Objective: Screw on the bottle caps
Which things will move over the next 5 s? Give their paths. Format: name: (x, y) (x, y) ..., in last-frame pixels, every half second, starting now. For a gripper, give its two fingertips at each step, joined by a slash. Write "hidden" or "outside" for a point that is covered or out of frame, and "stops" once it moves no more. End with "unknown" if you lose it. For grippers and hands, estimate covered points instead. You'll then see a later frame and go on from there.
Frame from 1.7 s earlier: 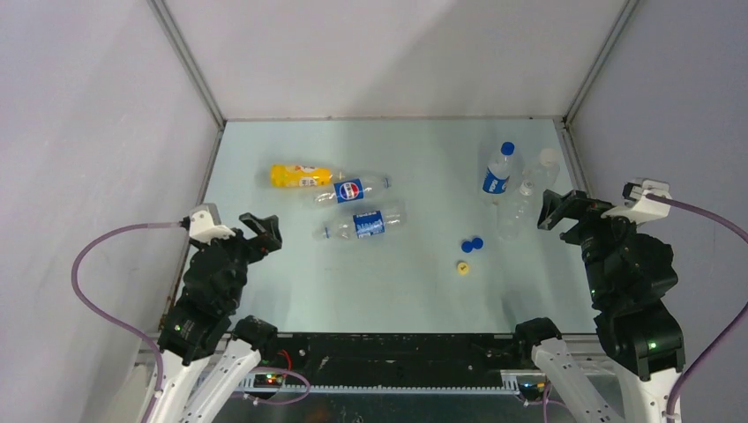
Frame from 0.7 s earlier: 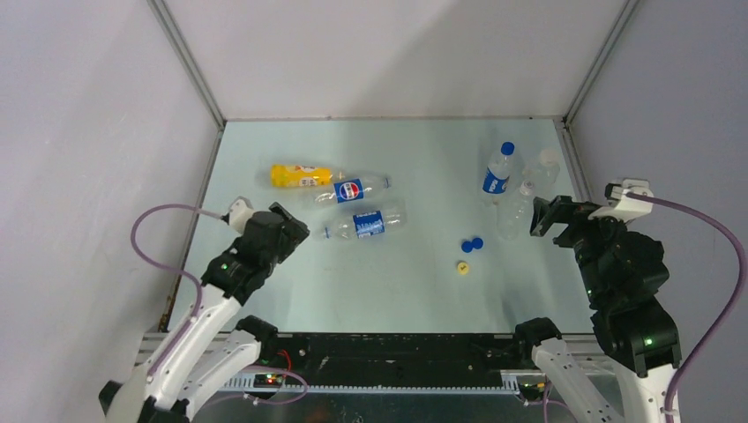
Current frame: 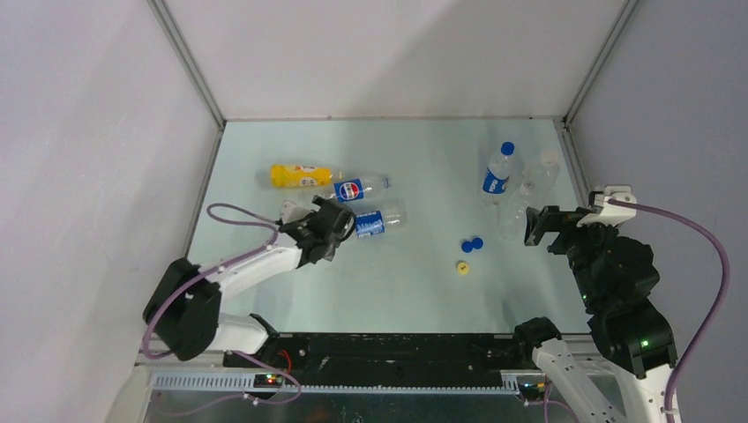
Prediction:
clear bottle with blue label: (366, 224) (365, 225) (364, 225) (354, 240) (343, 256) (340, 261) (340, 261) (340, 261) (321, 242) (298, 226) (297, 225)
robot's left gripper: (333, 242)/(346, 213) (350, 235)/(361, 207) (345, 231)/(353, 212) (332, 244)/(351, 237) (330, 240)/(360, 247) (325, 251)/(357, 246) (324, 255)/(355, 247) (328, 261)/(351, 255) (317, 237)/(336, 233) (286, 211)/(305, 211) (290, 215)/(308, 220)
robot's right gripper: (530, 206)/(575, 206) (526, 209)/(572, 207) (524, 209)/(571, 206) (521, 210)/(566, 205) (505, 216)/(547, 208) (488, 226)/(527, 215) (468, 233)/(504, 219) (460, 242)/(496, 230) (455, 238)/(492, 237) (455, 237)/(483, 247) (461, 240)/(478, 250)

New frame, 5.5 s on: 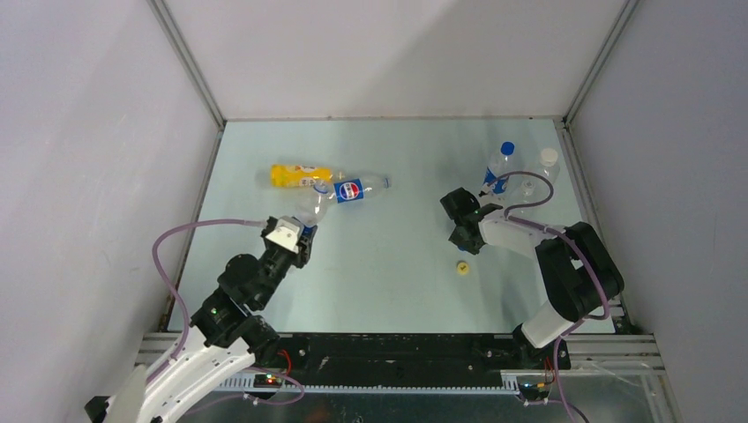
clear bottle with blue label: (305, 227) (318, 234) (325, 237) (327, 238) (329, 238) (336, 242) (348, 249) (353, 255) (357, 260) (360, 264) (363, 265)
blue bottle cap: (464, 247) (433, 255) (427, 266) (427, 264) (427, 261) (422, 254) (415, 251) (406, 255) (401, 261) (400, 267) (401, 269)
robot's left gripper: (301, 217)/(316, 225) (315, 224)/(328, 234) (323, 228)/(334, 240) (325, 232)/(335, 243) (326, 233)/(336, 244) (333, 233)/(342, 245) (351, 240)/(356, 255) (358, 247)/(361, 263) (360, 251)/(362, 267) (360, 259)/(361, 275) (365, 262)/(365, 277)
robot's right gripper: (460, 241)/(468, 246) (430, 251)/(438, 252) (421, 268)/(437, 264) (419, 266)/(433, 262) (423, 265)/(430, 262) (421, 233)/(428, 229) (414, 248)/(415, 237) (405, 261)/(404, 249) (401, 264)/(397, 253) (401, 272)/(397, 262) (403, 275)/(399, 265)

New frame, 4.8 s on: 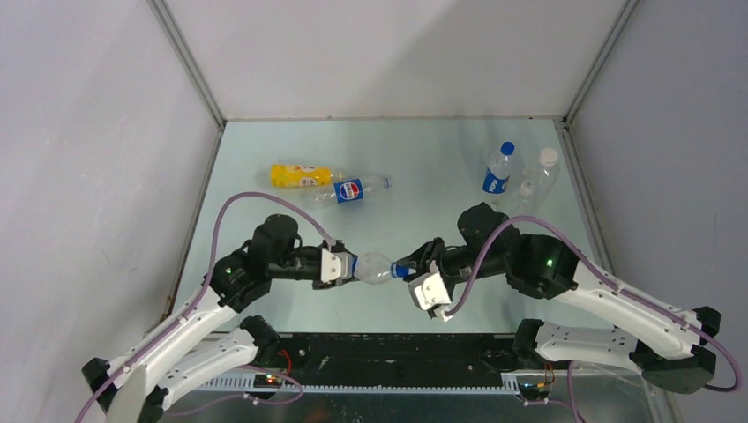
clear bottle with blue label: (361, 266) (365, 264) (369, 256) (371, 254) (373, 253) (373, 251) (370, 251) (367, 247) (364, 241) stops
blue bottle cap: (400, 270) (403, 267) (407, 258) (409, 253) (410, 248) (409, 243) (406, 245) (402, 238) (397, 230) stops
robot's left gripper: (362, 262)/(362, 278) (368, 258)/(369, 274) (372, 247)/(374, 262) (374, 243)/(378, 258) (379, 248)/(383, 263) (377, 250)/(379, 263) (375, 252)/(376, 265) (368, 239)/(371, 253) (362, 233)/(367, 245) (364, 228)/(370, 239) (368, 233)/(374, 245)
robot's right gripper: (401, 275)/(397, 265) (404, 273)/(400, 262) (405, 265)/(403, 254) (404, 254)/(404, 243) (409, 252)/(408, 241) (408, 248)/(407, 236) (404, 250)/(403, 238) (396, 238)/(397, 227) (391, 227)/(397, 220) (394, 215)/(401, 213) (393, 221)/(400, 217)

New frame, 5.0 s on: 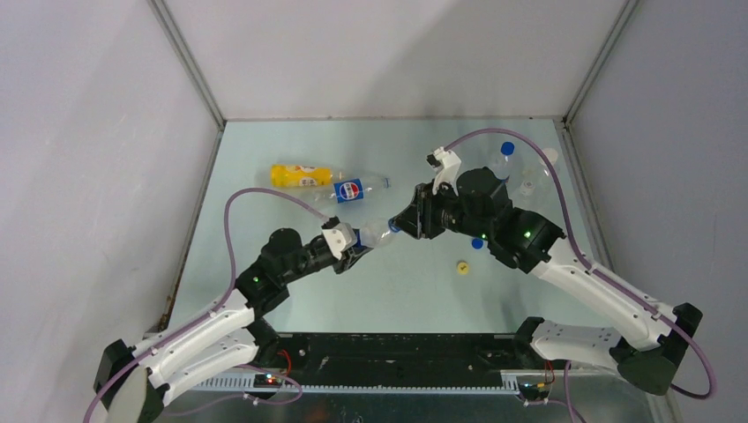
clear bottle with blue label: (362, 240) (361, 237) (360, 236) (364, 240) (368, 244) (375, 247) (380, 252) (381, 257) (381, 257) (378, 246) (382, 238)
blue bottle cap: (396, 224) (394, 222) (393, 221) (395, 224) (398, 228) (407, 234) (412, 244) (413, 250) (413, 251) (412, 241) (414, 229)
robot's left gripper: (368, 234)/(374, 245) (365, 232)/(372, 243) (361, 227)/(369, 238) (363, 231)/(370, 242) (369, 237)/(377, 247) (382, 241)/(386, 254) (386, 252)/(388, 265) (386, 256)/(388, 269) (387, 256)/(388, 269) (381, 240)/(385, 253) (386, 233)/(392, 245)
robot's right gripper: (393, 221)/(400, 217) (392, 218)/(399, 216) (391, 215)/(399, 216) (389, 216)/(403, 217) (394, 214)/(414, 206) (414, 245)/(423, 215) (416, 257)/(416, 233) (418, 259)/(417, 241) (415, 258)/(415, 246) (412, 246)/(415, 236) (410, 240)/(421, 228)

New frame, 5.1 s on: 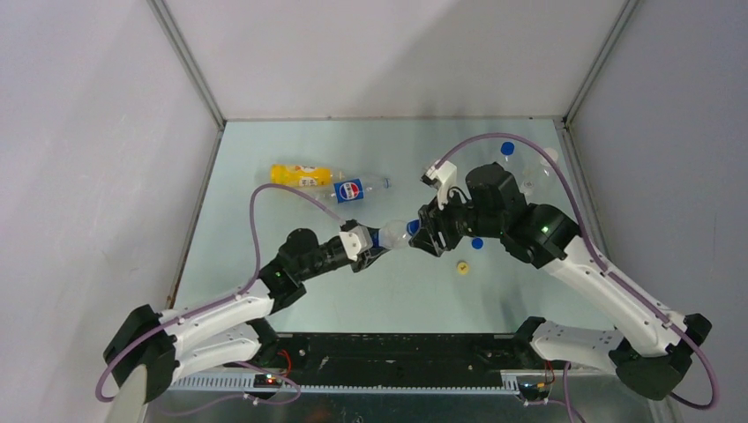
clear bottle with blue label: (382, 237) (387, 249) (391, 253) (392, 255) (393, 256) (393, 256) (392, 255) (383, 245) (379, 242) (382, 246) (384, 252)
blue bottle cap: (415, 228) (420, 241) (425, 249) (426, 250) (426, 252) (427, 253) (426, 253) (416, 240) (412, 234) (416, 241) (419, 249)
robot's left gripper: (387, 232)/(392, 245) (394, 246)/(397, 259) (399, 251)/(399, 264) (399, 254)/(399, 267) (399, 255)/(400, 268) (399, 255)/(399, 268) (398, 254)/(398, 267) (388, 242)/(391, 255) (381, 235)/(386, 247) (386, 245)/(388, 258) (391, 251)/(392, 264)
robot's right gripper: (411, 241)/(422, 227) (431, 249)/(437, 228) (433, 258)/(432, 237) (430, 261)/(428, 244) (428, 261)/(426, 245) (426, 261)/(424, 245) (425, 258)/(424, 247) (416, 243)/(418, 233) (413, 237)/(421, 213) (428, 258)/(427, 228) (425, 260)/(422, 235)

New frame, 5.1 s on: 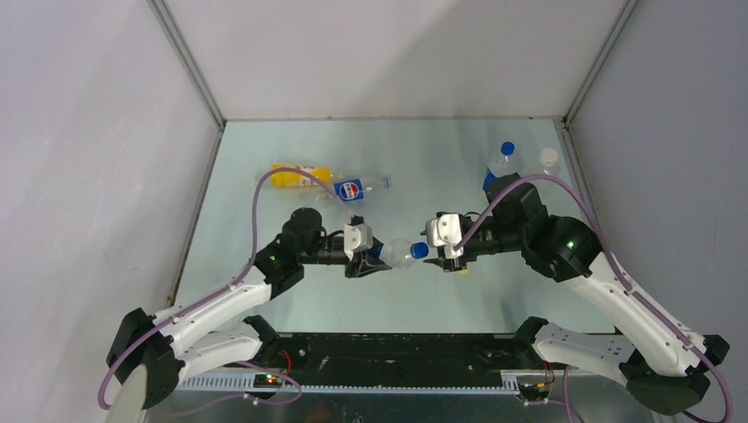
clear bottle with blue label: (385, 254) (383, 248) (380, 241) (371, 233) (374, 236) (382, 245) (383, 249) (382, 248) (379, 247) stops
blue bottle cap: (420, 250) (417, 244) (414, 237) (405, 226) (408, 229) (416, 243) (418, 247) (417, 247) (413, 245) stops
robot's left gripper: (391, 252)/(392, 265) (392, 249)/(393, 262) (383, 236)/(387, 249) (372, 224)/(379, 236) (375, 232)/(380, 244) (387, 247)/(388, 260) (388, 248)/(389, 261) (389, 250)/(389, 263) (379, 243)/(383, 256) (365, 232)/(371, 244) (379, 243)/(380, 256)
robot's right gripper: (424, 259)/(421, 235) (420, 256)/(418, 241) (411, 241)/(413, 230) (399, 230)/(412, 220) (424, 244)/(429, 216) (423, 258)/(420, 230) (421, 259)/(418, 240) (420, 256)/(418, 243) (409, 245)/(412, 236) (406, 237)/(418, 218) (419, 256)/(417, 227)

